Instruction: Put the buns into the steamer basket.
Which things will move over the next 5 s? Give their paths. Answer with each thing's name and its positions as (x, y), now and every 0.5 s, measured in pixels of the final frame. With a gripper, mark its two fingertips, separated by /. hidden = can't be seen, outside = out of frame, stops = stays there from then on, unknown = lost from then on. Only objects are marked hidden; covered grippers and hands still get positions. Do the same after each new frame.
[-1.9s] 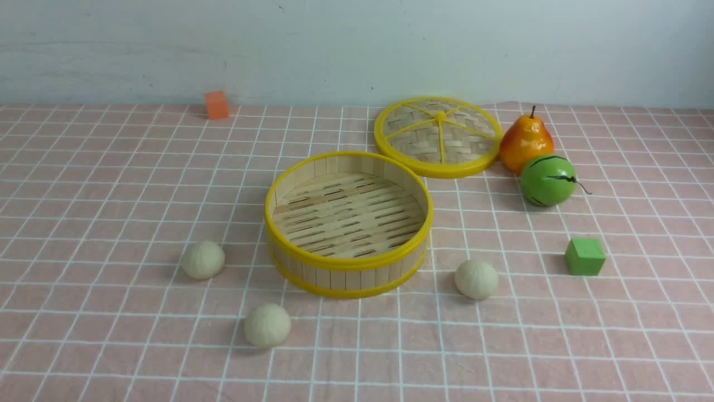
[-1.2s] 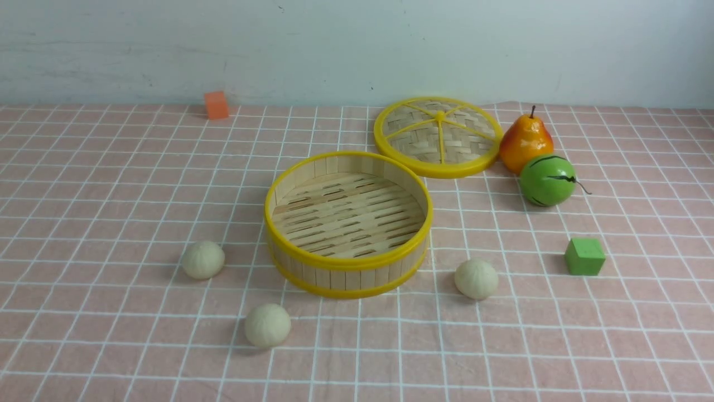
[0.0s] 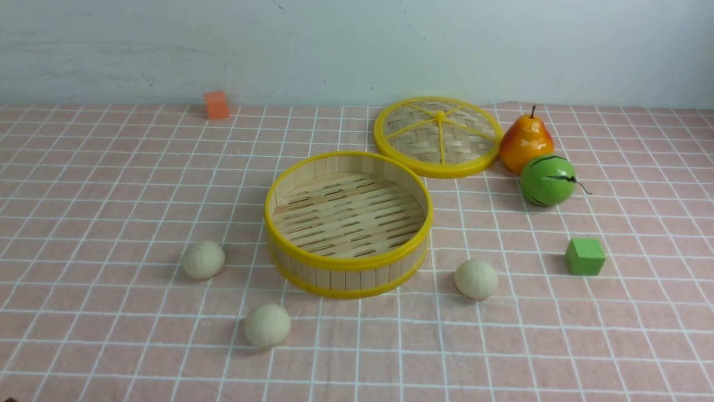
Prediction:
white bun: (203, 259) (203, 259) (203, 259) (203, 259) (203, 259) (203, 259) (202, 260) (205, 217) (260, 217) (316, 217) (315, 216)
robot's left gripper: outside outside/(38, 397) outside (105, 217)/(105, 217) (125, 213)/(169, 215) (174, 262)/(216, 261) (192, 258)/(218, 257) (204, 192)/(205, 192) (323, 189)/(324, 189) (303, 210)/(336, 214) (269, 141)/(321, 147)
robot's right gripper: outside outside outside (621, 289)/(621, 288) (559, 334)/(560, 333) (576, 333)/(578, 331) (572, 322)/(575, 319) (571, 322)/(575, 318) (568, 318)/(573, 312) (562, 327)/(569, 321) (562, 328)/(570, 320)

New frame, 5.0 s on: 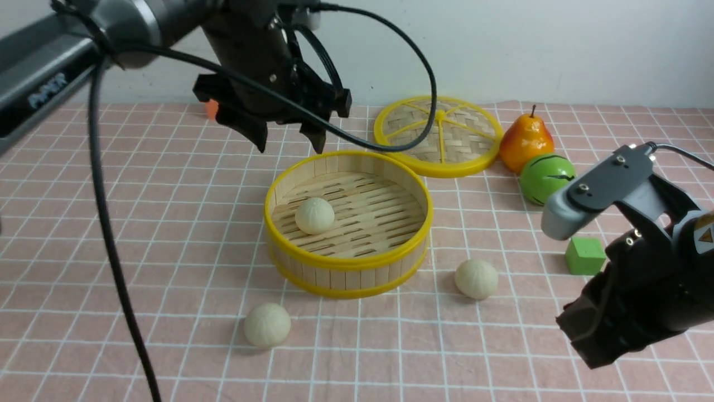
white bun: (267, 325) (267, 325) (264, 326) (294, 219) (339, 205) (350, 226) (350, 232) stops
white bun: (476, 278) (476, 278) (476, 278) (476, 278) (476, 278) (476, 278) (477, 279) (479, 280) (472, 276) (423, 212) (387, 188)
robot's left gripper: (269, 141)/(321, 147) (206, 251)/(264, 258) (245, 324)/(292, 328) (277, 255)/(278, 255) (349, 202)/(351, 202) (336, 240)/(375, 245) (322, 134)/(362, 139) outside (64, 144)/(64, 144) outside outside
robot's right gripper: (562, 328)/(570, 320) (562, 331)/(572, 322) (561, 329)/(571, 320) (561, 330)/(571, 320) (565, 326)/(576, 314) (577, 319)/(590, 307) (554, 190)/(592, 168) (467, 257)/(499, 237) (460, 291)/(483, 275) (434, 189)/(436, 188) (384, 208)/(392, 202)

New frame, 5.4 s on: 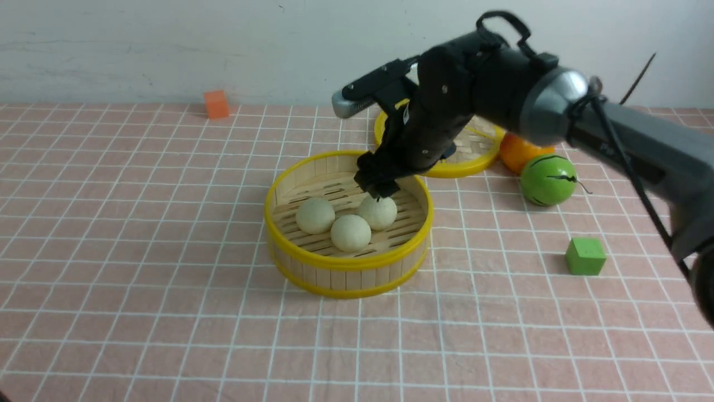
robot's right gripper: (372, 191)/(411, 165) (437, 75)/(456, 65) (516, 94)/(516, 94) (642, 203)/(643, 202) (637, 275)/(638, 275) outside outside outside stops

